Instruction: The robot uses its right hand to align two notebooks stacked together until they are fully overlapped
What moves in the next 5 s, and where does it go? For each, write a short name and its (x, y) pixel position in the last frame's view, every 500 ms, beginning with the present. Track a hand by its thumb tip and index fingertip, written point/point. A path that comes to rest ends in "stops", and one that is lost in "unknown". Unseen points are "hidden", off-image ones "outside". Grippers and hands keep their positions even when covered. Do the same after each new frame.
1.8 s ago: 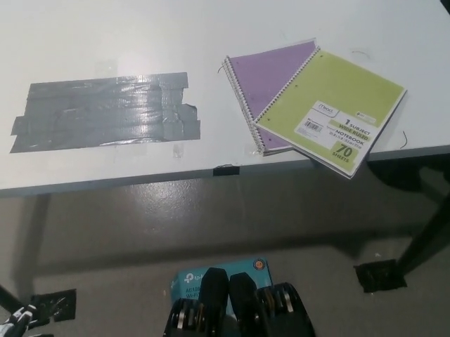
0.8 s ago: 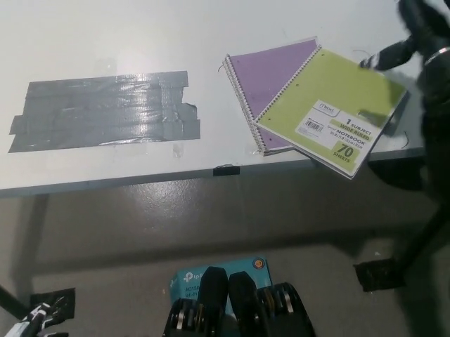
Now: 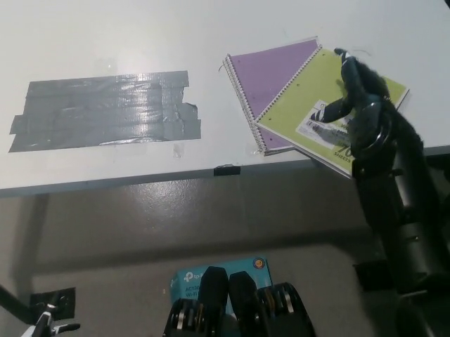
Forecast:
green spiral notebook: (335, 108) (333, 102) (334, 102) (334, 106) (318, 111) (305, 113) (299, 110) (295, 106) (297, 102) (301, 100) (302, 99)
right robot hand: (312, 117)/(336, 51) (304, 131)/(322, 88) (307, 131)/(311, 108) (313, 138)/(311, 117) (306, 150)/(298, 127) (311, 157)/(294, 132) (321, 157)/(296, 130) (317, 153)/(293, 126) (319, 148)/(294, 123) (324, 145)/(299, 121) (324, 143)/(299, 119)
left robot hand: (79, 326)/(56, 296) (89, 330)/(67, 296) (93, 326)/(65, 297) (96, 322)/(68, 289) (99, 321)/(70, 287) (101, 323)/(72, 288) (106, 323)/(77, 287) (109, 322)/(82, 287) (111, 322)/(84, 287) (113, 324)/(87, 287) (114, 324)/(89, 288)

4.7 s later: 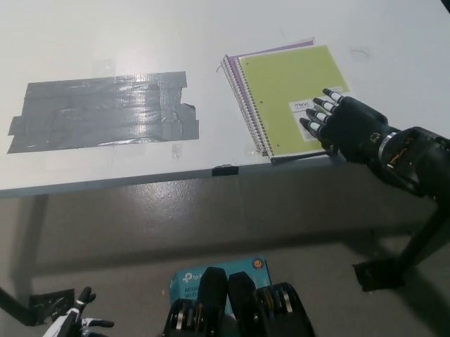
right robot hand: (326, 144)/(301, 120) (329, 137)/(301, 110) (343, 115)/(306, 74) (310, 127)/(284, 61) (295, 136)/(296, 73) (292, 136)/(308, 86) (296, 135)/(297, 112) (301, 138)/(299, 115) (296, 138)/(295, 116) (292, 137)/(290, 115) (287, 137)/(286, 114)
left robot hand: (114, 324)/(89, 287) (114, 325)/(89, 289) (112, 330)/(88, 293) (112, 336)/(87, 298) (114, 336)/(89, 300) (116, 336)/(93, 299) (120, 336)/(97, 298) (121, 336)/(99, 297) (122, 336)/(101, 298) stops

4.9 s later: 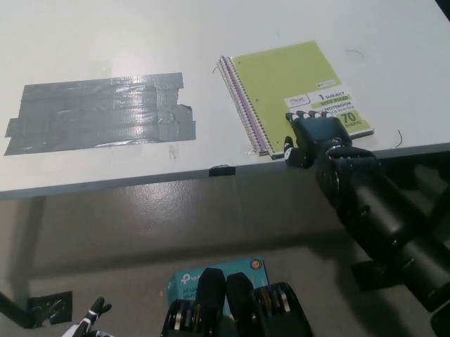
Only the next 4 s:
green spiral notebook: (297, 94) (290, 94) (293, 93) (294, 93) (294, 93) (295, 94) (302, 95) (284, 98) (295, 98)
right robot hand: (288, 137)/(288, 114) (280, 137)/(280, 114) (282, 136)/(285, 111) (282, 142)/(295, 82) (263, 76)/(256, 0) outside outside outside outside
left robot hand: (122, 336)/(103, 298) (123, 336)/(104, 298) (124, 336)/(106, 302) (123, 336)/(107, 309) (122, 336)/(106, 320) (120, 336)/(103, 333) (118, 336)/(102, 335) (104, 336)/(88, 333) (91, 336)/(65, 322)

